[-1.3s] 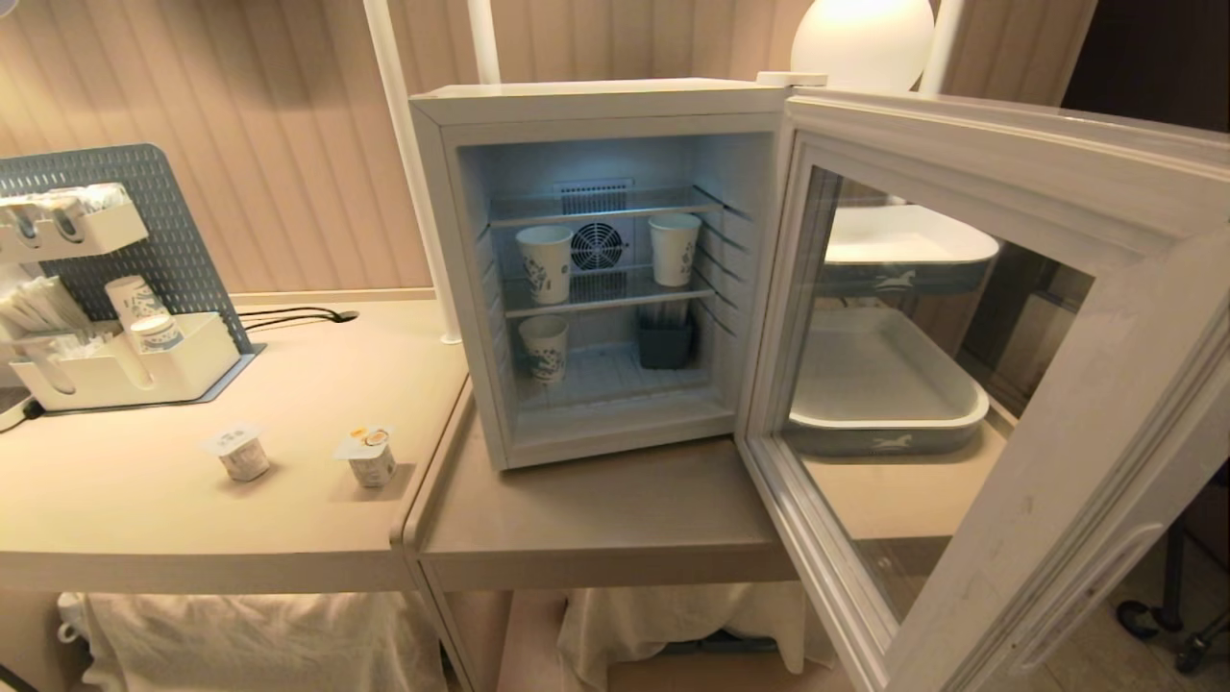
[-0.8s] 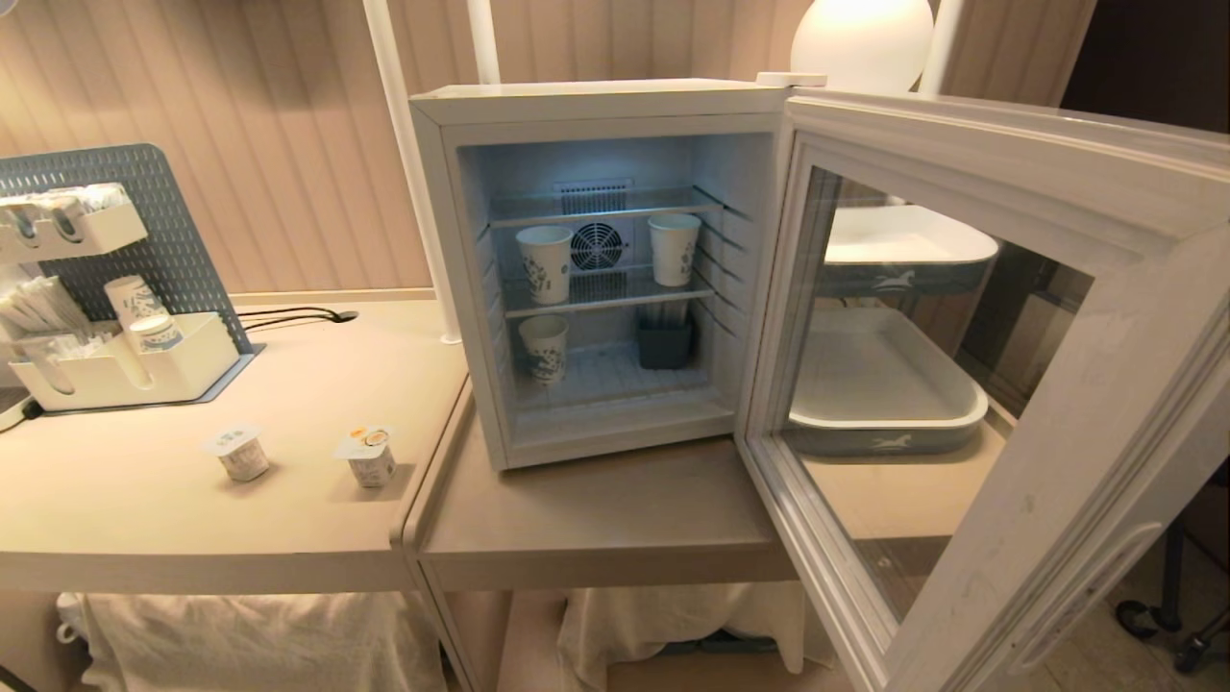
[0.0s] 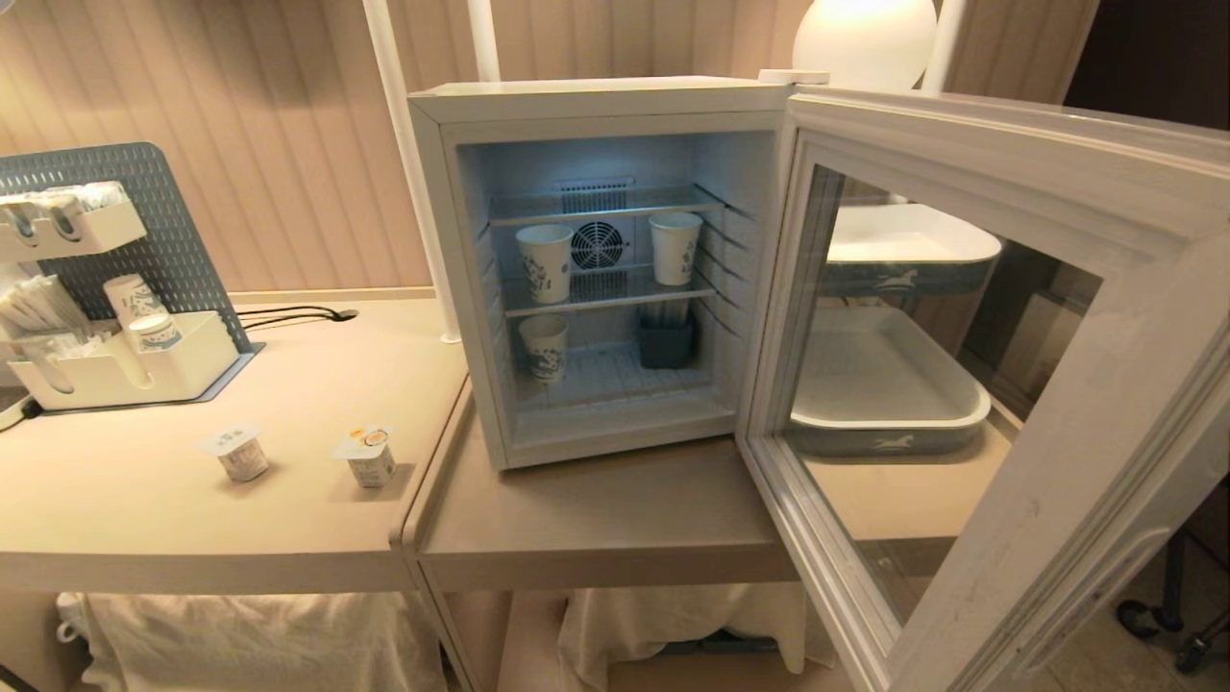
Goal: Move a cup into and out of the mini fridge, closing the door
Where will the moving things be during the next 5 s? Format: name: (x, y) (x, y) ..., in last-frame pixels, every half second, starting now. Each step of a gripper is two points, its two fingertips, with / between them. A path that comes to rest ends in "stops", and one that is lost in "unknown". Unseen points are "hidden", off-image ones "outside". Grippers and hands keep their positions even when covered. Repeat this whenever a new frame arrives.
mini fridge glass door: (963, 369) (877, 371) (792, 373) (643, 320) (625, 290) stops
robot's right gripper: (1088, 391)/(1088, 392) (1004, 464)/(1003, 464) (831, 359)/(832, 360) (641, 274)/(643, 274) (608, 285)/(611, 285) (653, 307)/(655, 307) (940, 226)/(943, 226) outside outside outside outside

